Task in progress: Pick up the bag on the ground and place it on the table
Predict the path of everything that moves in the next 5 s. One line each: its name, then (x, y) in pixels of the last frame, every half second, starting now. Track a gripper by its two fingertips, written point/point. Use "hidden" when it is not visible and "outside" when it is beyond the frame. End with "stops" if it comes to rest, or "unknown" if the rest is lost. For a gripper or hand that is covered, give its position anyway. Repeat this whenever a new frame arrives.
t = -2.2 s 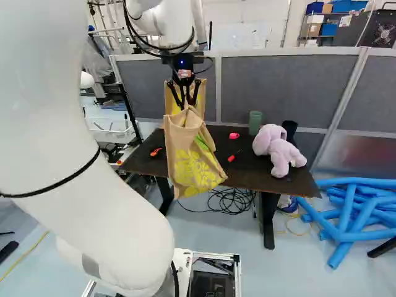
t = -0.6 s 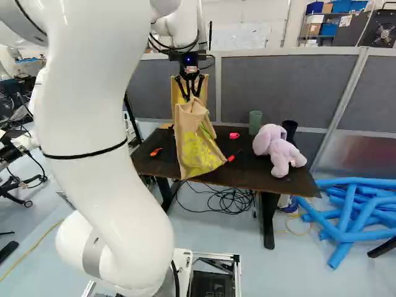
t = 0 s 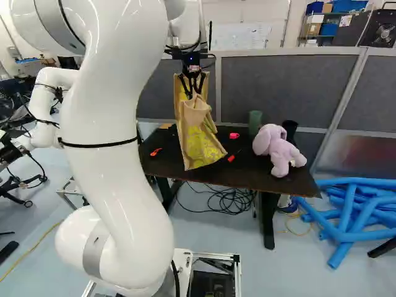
tan and yellow tote bag: (196, 124) (195, 121) (195, 120) (196, 124) (197, 128) (197, 132) (198, 135) stops
black gripper with orange fingertips: (191, 103)/(196, 102) (192, 101)/(197, 101) (193, 101)/(198, 101) (194, 106)/(199, 106) (195, 110)/(200, 110) (195, 115)/(200, 115) (191, 117)/(207, 116) (186, 118)/(213, 116) (184, 113)/(212, 111) (183, 107)/(210, 105) (182, 104)/(210, 102)

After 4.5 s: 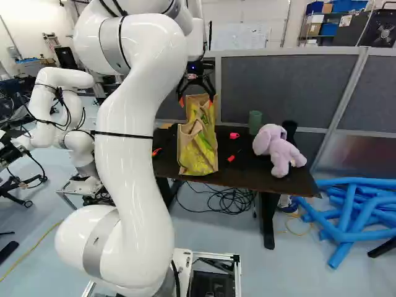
tan and yellow tote bag: (199, 137) (199, 137) (199, 136) (201, 130) (204, 124) (206, 119) (209, 113) (209, 111) stops

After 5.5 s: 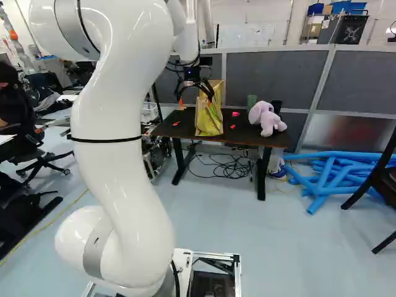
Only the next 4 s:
black gripper with orange fingertips: (182, 108)/(209, 106) (182, 112)/(208, 110) (181, 117)/(208, 115) (179, 123)/(205, 123) (175, 128)/(201, 132) (168, 134)/(195, 142) (163, 140)/(189, 150) (160, 145)/(186, 156) (159, 147)/(185, 158)

